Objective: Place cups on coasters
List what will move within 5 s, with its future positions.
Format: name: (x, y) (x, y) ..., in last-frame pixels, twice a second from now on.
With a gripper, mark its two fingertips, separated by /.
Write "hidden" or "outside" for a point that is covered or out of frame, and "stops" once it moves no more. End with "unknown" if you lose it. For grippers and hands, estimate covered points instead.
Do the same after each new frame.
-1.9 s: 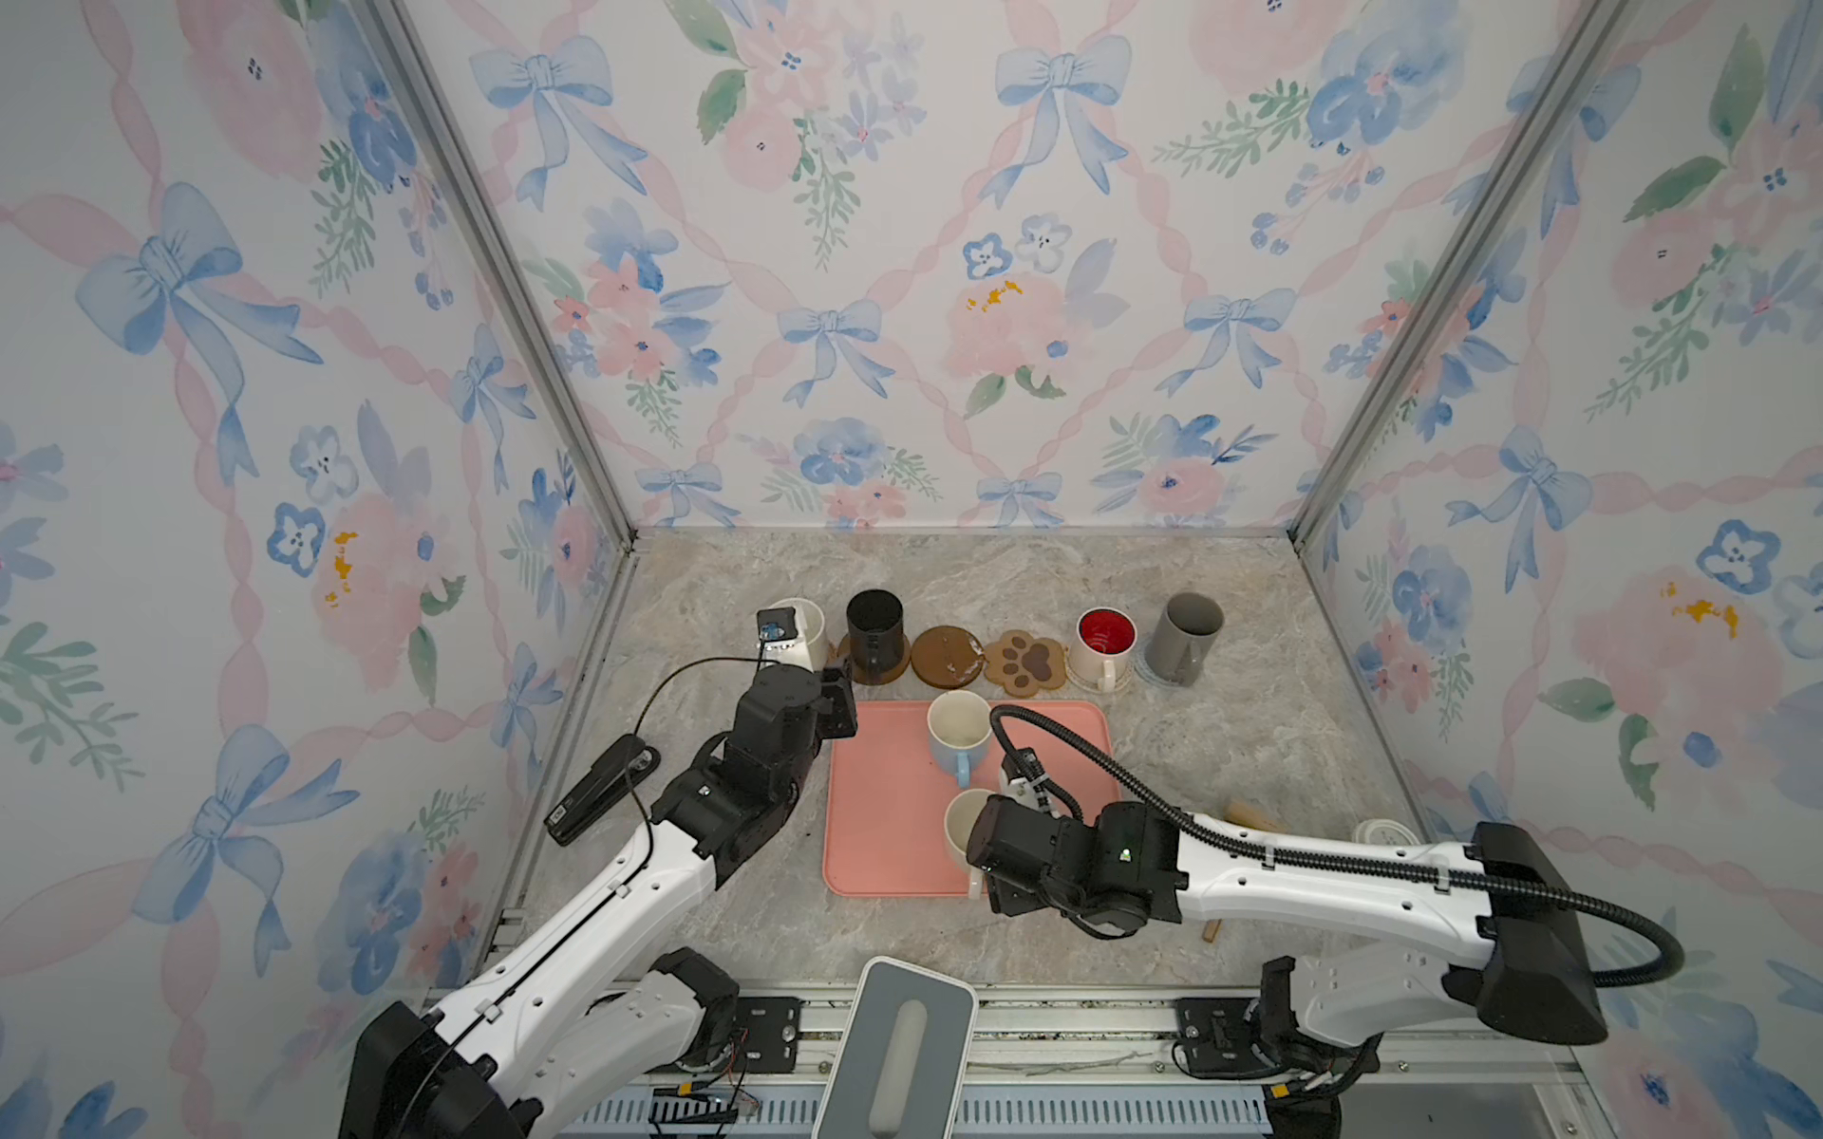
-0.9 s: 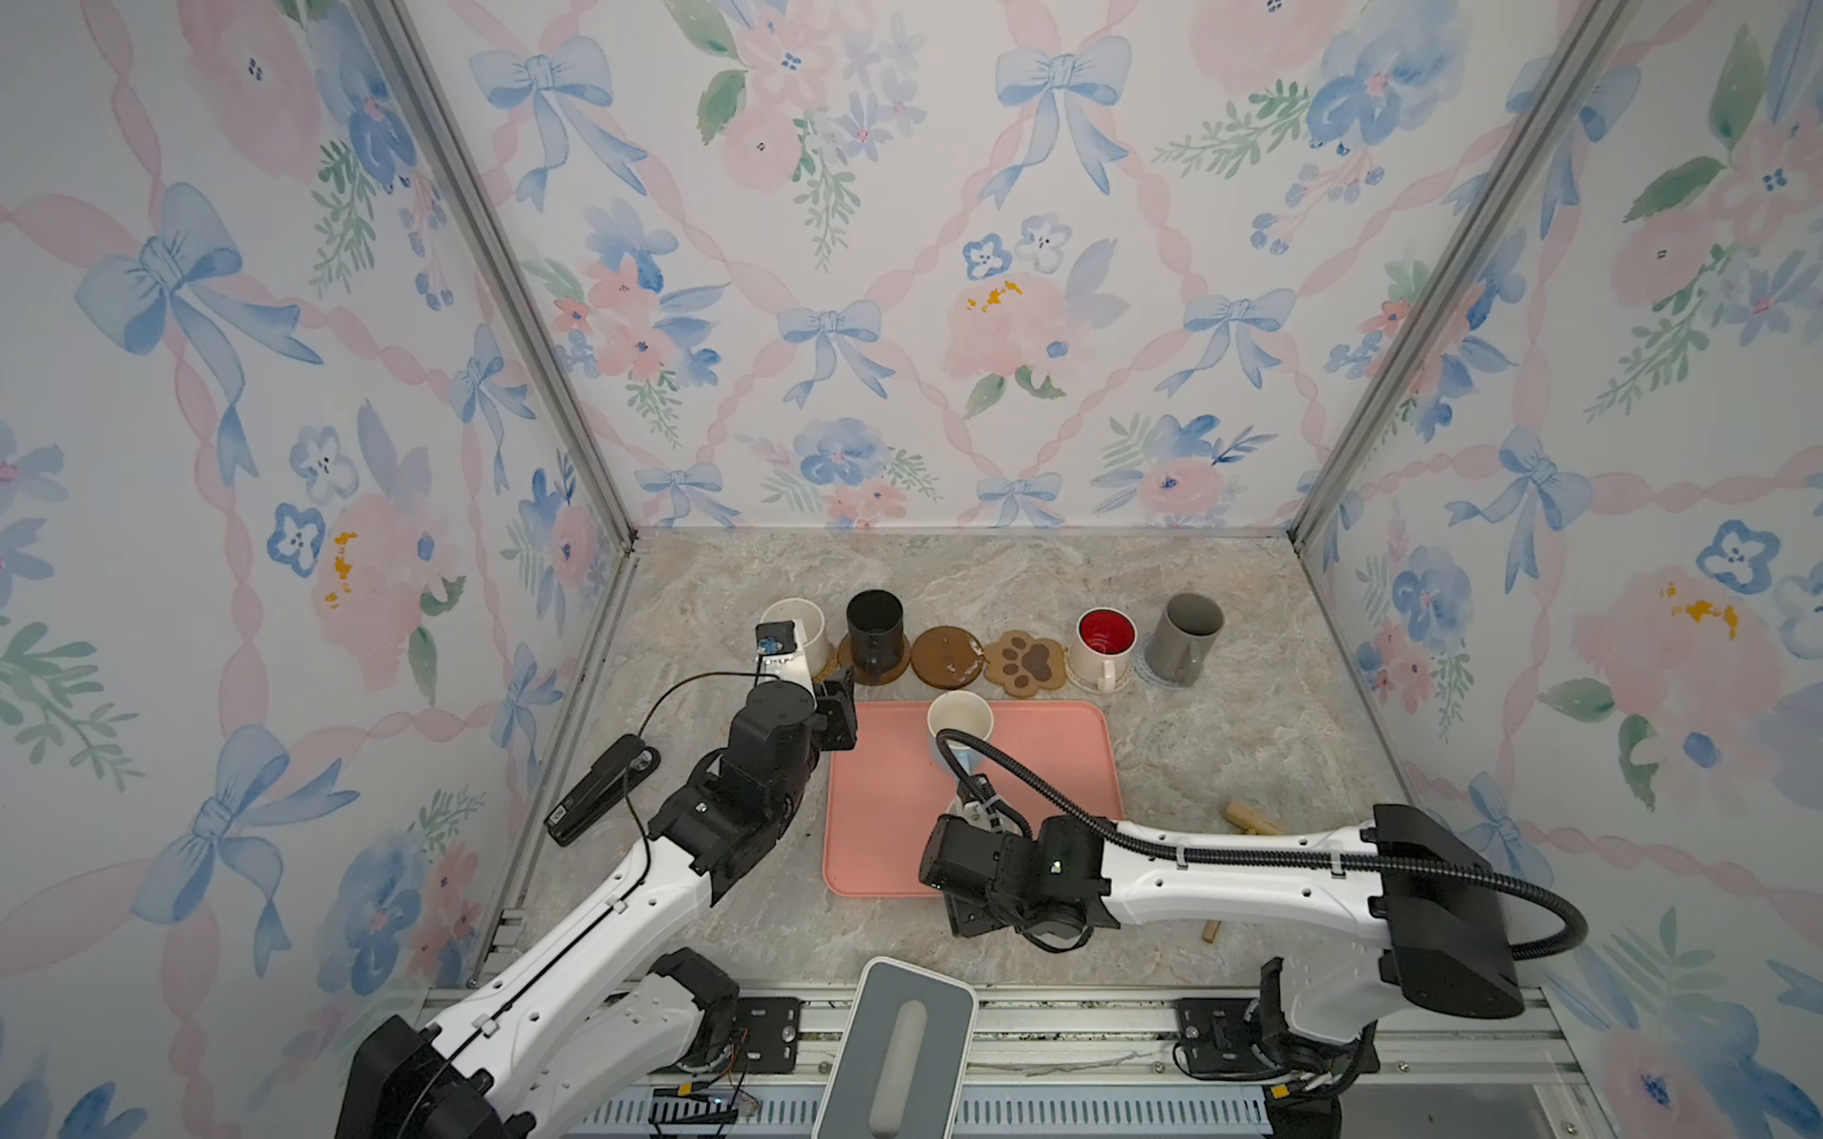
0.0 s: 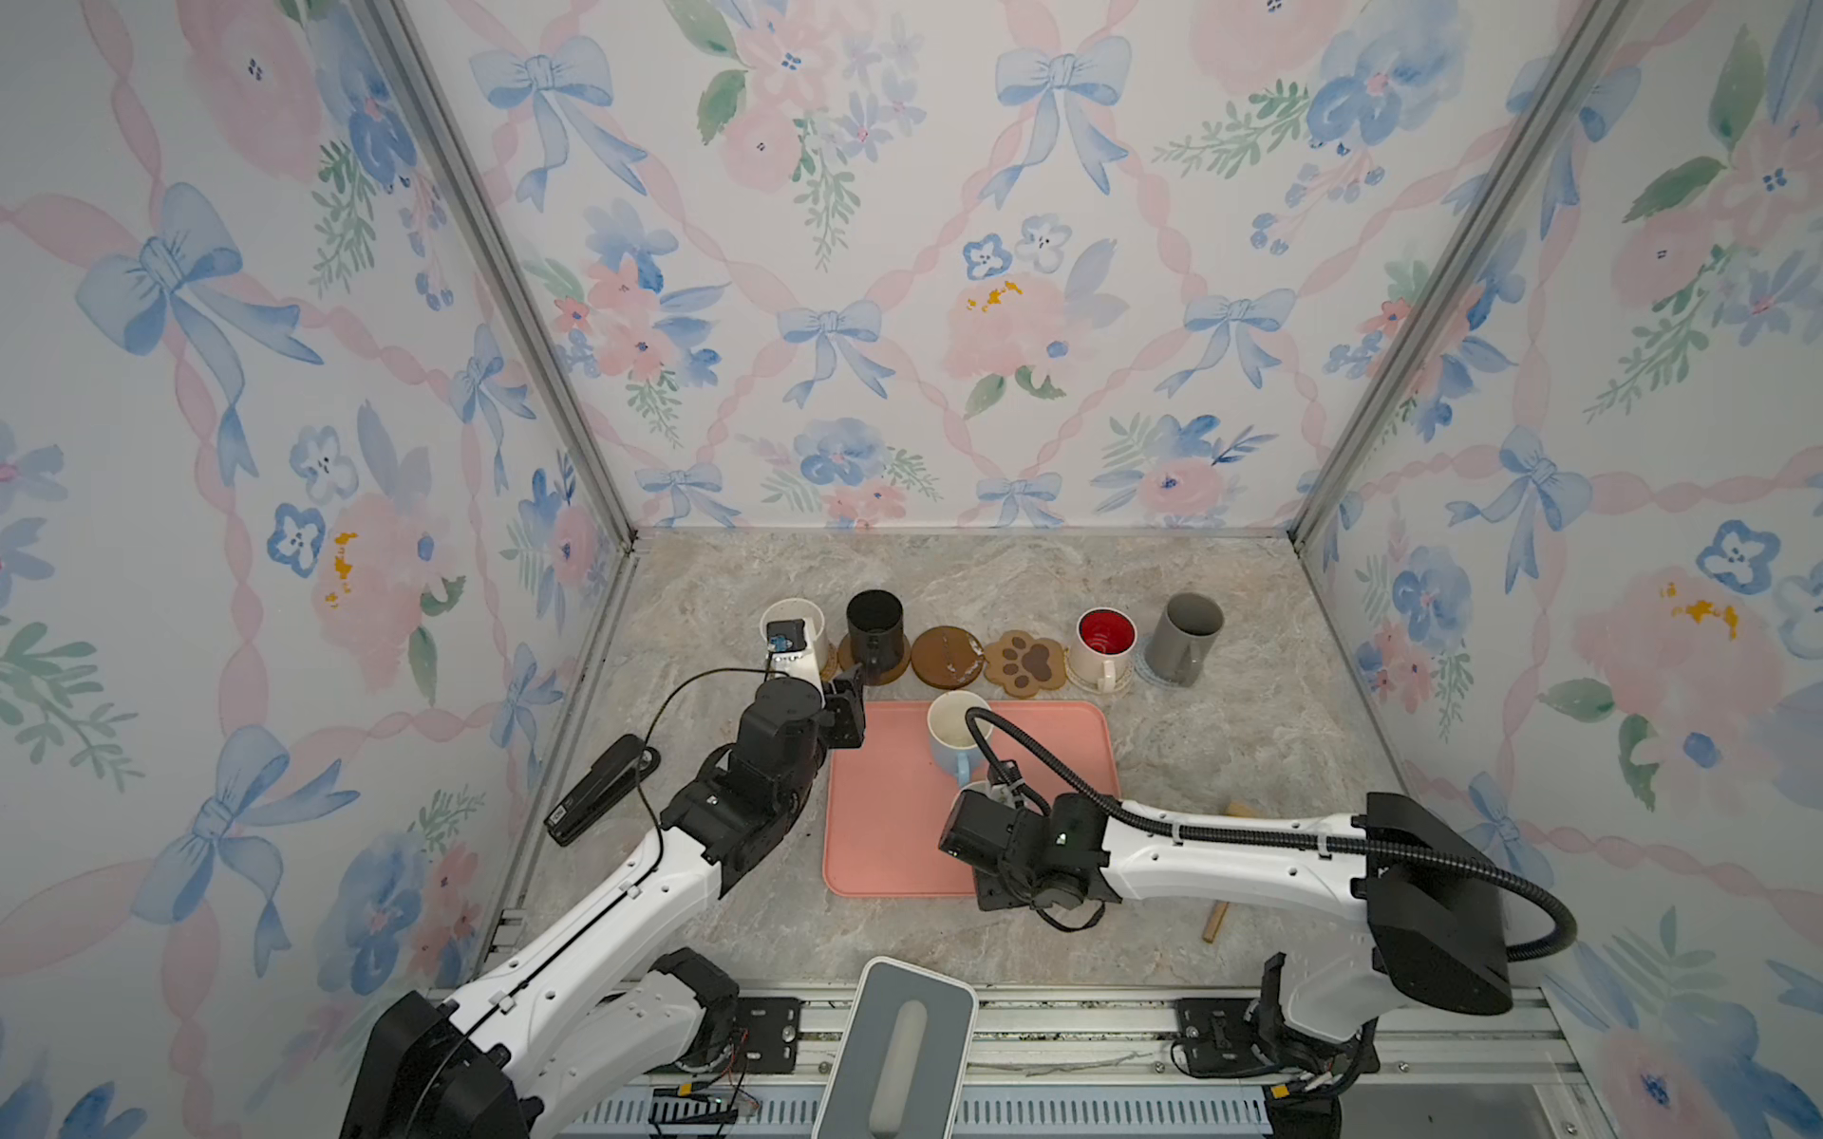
robot's right gripper: (983, 878)/(1021, 873) (982, 876)/(1012, 870) (984, 871)/(1012, 866) (984, 866)/(1012, 861) (991, 863)/(1003, 860) (1002, 859)/(1009, 857) (1020, 845)/(1028, 844) (1035, 796)/(1043, 794) (1047, 716)/(1054, 715) (1036, 677)/(1044, 676) (1030, 677)/(1037, 676)

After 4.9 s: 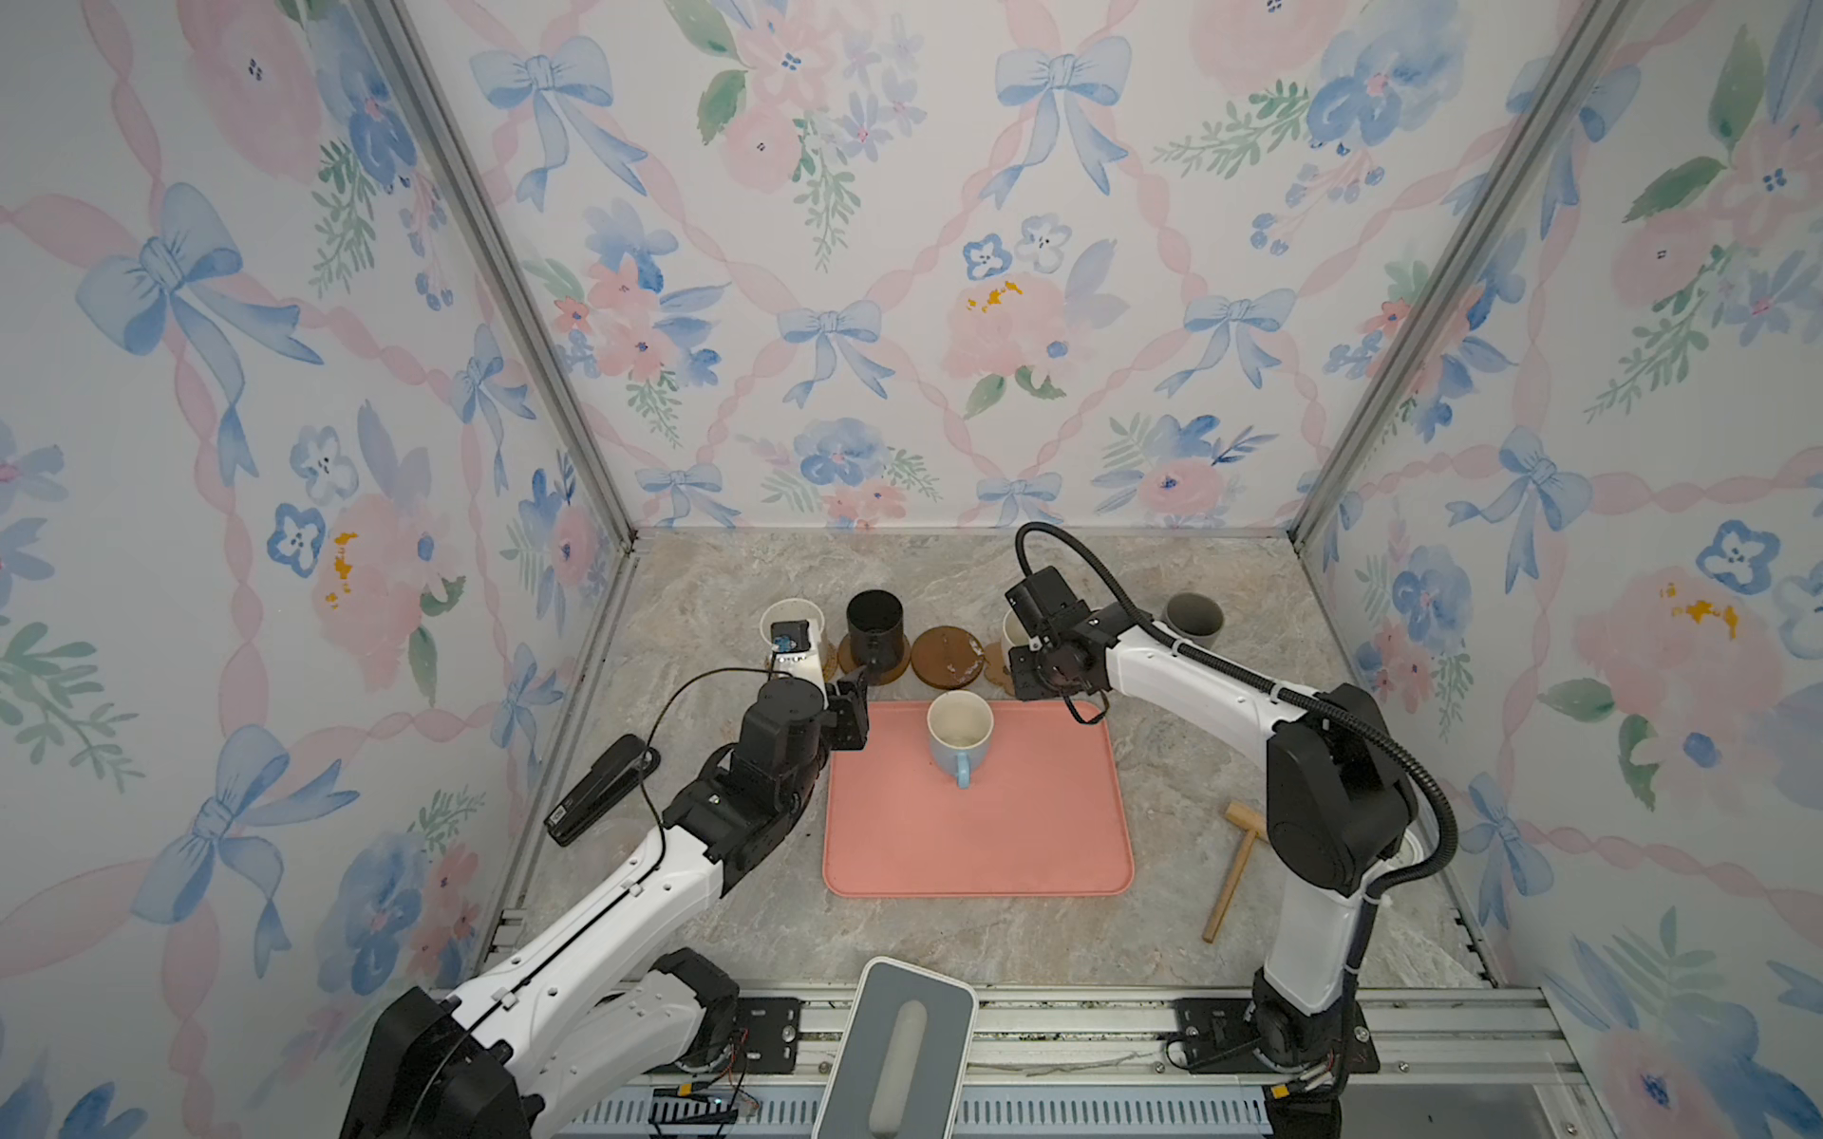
robot's left gripper: (825, 675)/(864, 673) (829, 678)/(867, 677) (830, 679)/(869, 678) (831, 680)/(870, 679) (833, 681)/(871, 680) (864, 694)/(901, 698) (926, 737)/(964, 749) (952, 776)/(991, 788) (951, 777)/(990, 783) (949, 770)/(987, 775) (941, 763)/(973, 766)
robot's right gripper: (1032, 677)/(1039, 676) (1031, 677)/(1038, 676) (1033, 676)/(1040, 676) (1032, 676)/(1042, 675) (1016, 671)/(1050, 668) (1020, 653)/(1066, 649) (1034, 617)/(1088, 615) (1057, 641)/(1111, 646) (1070, 648)/(1124, 654) stops

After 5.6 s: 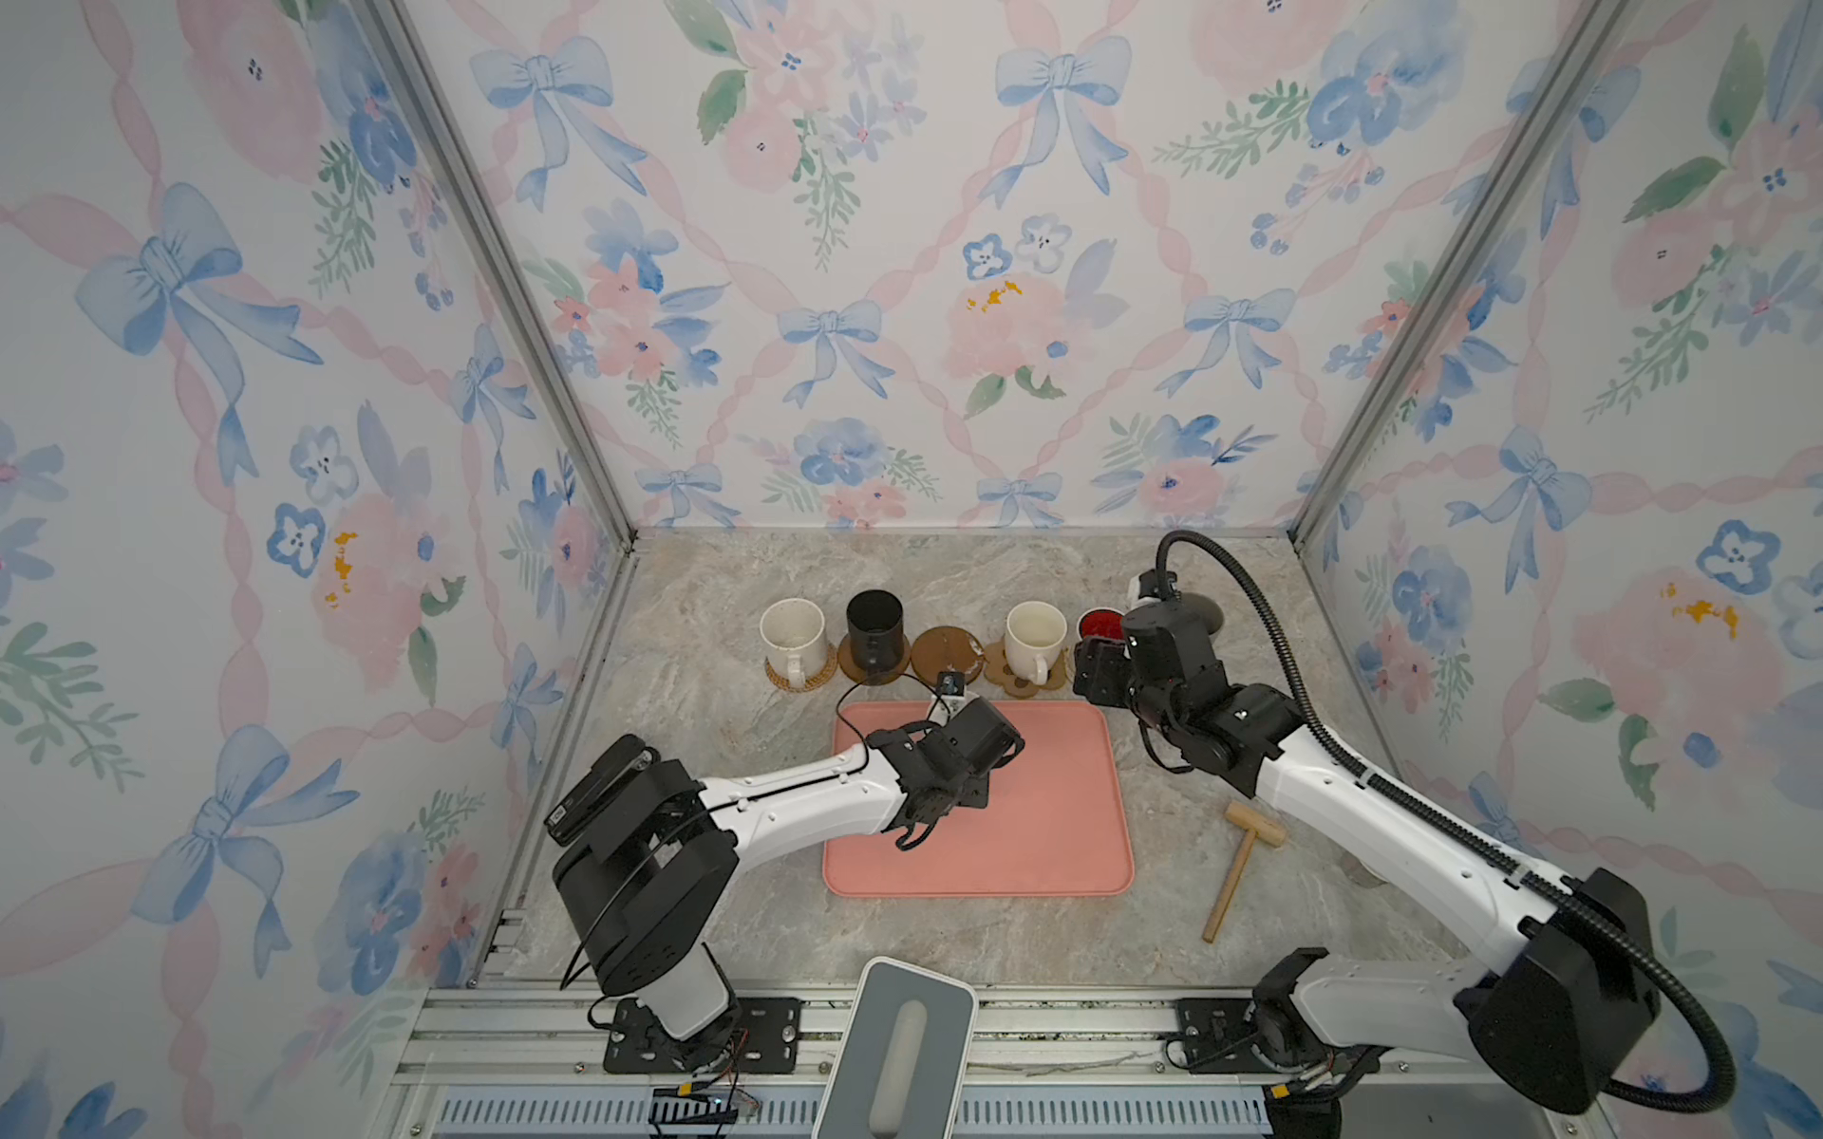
robot's left gripper: (942, 766)/(966, 767) (946, 767)/(959, 769) (948, 768)/(953, 768) (945, 765)/(951, 766) (951, 737)/(957, 738) (947, 691)/(952, 691) (939, 673)/(944, 674) (941, 663)/(946, 663) stops

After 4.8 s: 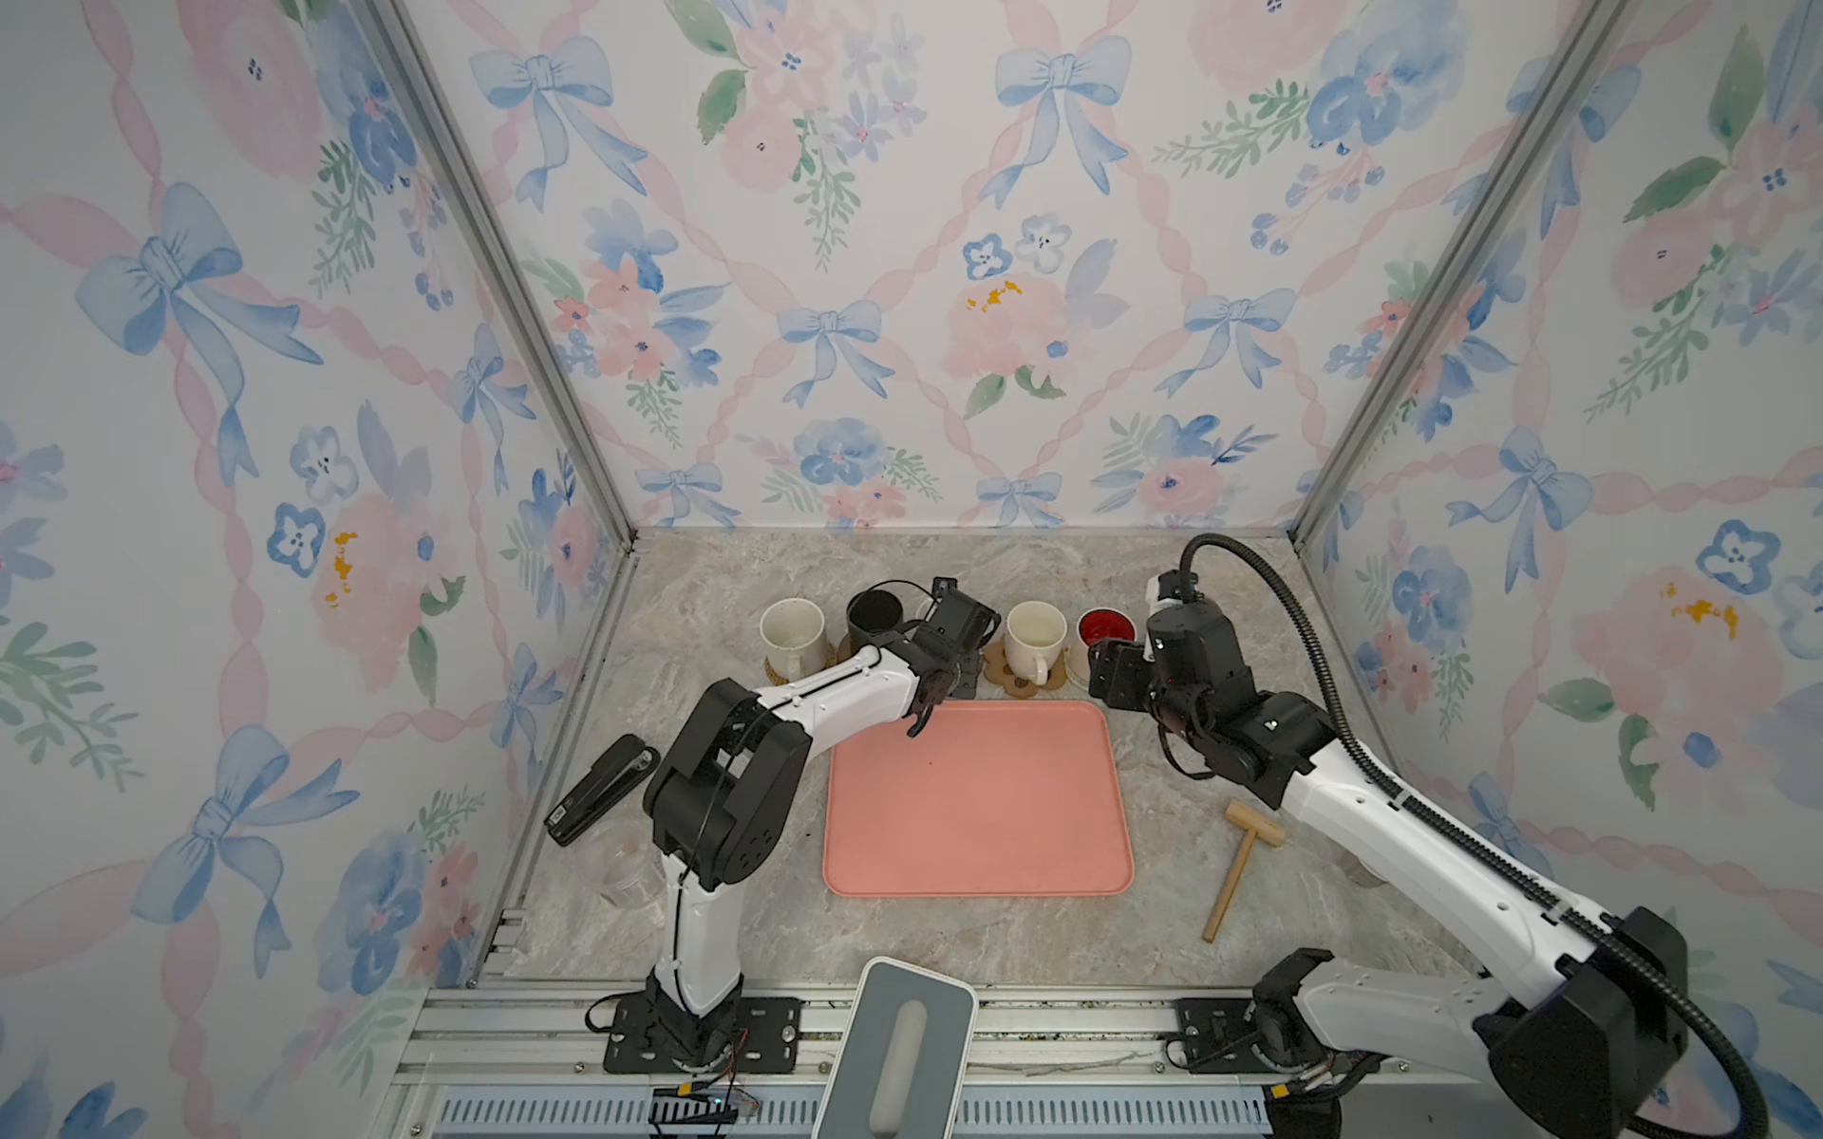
robot's left gripper: (939, 665)/(948, 665) (934, 659)/(959, 661) (930, 633)/(958, 634) (902, 623)/(934, 625) (820, 648)/(871, 652) (750, 679)/(829, 679) (702, 700)/(779, 691) stops
robot's right gripper: (1092, 650)/(1143, 657) (1092, 649)/(1144, 657) (1091, 649)/(1145, 657) (1094, 652)/(1149, 660) (1123, 664)/(1187, 667) (1188, 705)/(1271, 708) (1195, 718)/(1272, 723) (1179, 711)/(1250, 713) (1185, 685)/(1255, 689) (1175, 683)/(1242, 685) (1167, 683)/(1232, 684)

